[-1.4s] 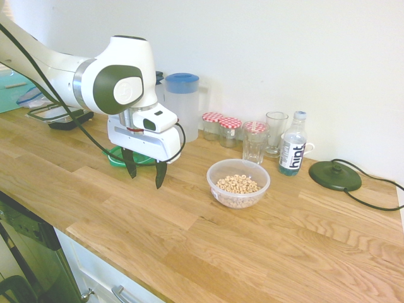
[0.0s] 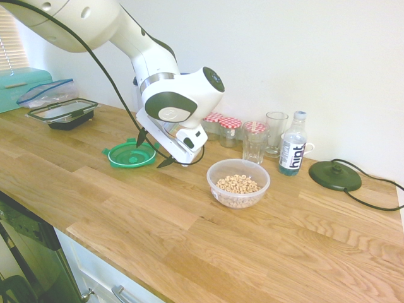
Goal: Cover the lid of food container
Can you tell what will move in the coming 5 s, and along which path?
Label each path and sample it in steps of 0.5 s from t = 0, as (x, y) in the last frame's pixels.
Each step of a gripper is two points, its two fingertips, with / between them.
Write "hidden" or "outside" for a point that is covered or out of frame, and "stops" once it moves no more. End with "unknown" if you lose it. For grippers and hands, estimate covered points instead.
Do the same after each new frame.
green plastic lid: (132, 155) (132, 155) (132, 154) (131, 153) (130, 153) (128, 152) (122, 138) (152, 128) (186, 133) (219, 141) (252, 149)
gripper: (159, 166)/(141, 148) (152, 164)/(137, 146) (149, 164)/(135, 144) (145, 166)/(134, 150) (143, 167)/(137, 158) (141, 165)/(140, 164) (137, 140)/(137, 139) (169, 120)/(168, 120) (212, 91)/(211, 91) (246, 101)/(245, 102) (252, 121)/(252, 122)

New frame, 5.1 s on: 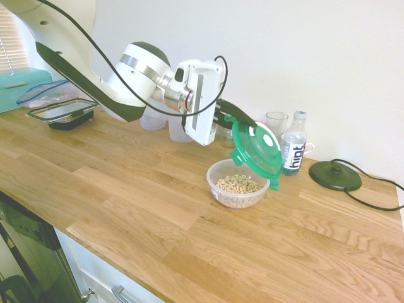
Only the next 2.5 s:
green plastic lid: (257, 150) (250, 155) (242, 160) (242, 165) (235, 166) (228, 165)
clear plastic bowl of cereal: (239, 183) (239, 183) (239, 183) (236, 183) (230, 182) (224, 182)
gripper: (249, 126)/(249, 127) (233, 130)/(233, 131) (233, 136)/(233, 137) (233, 142)/(233, 143) (228, 144)/(228, 145) (215, 144)/(213, 151)

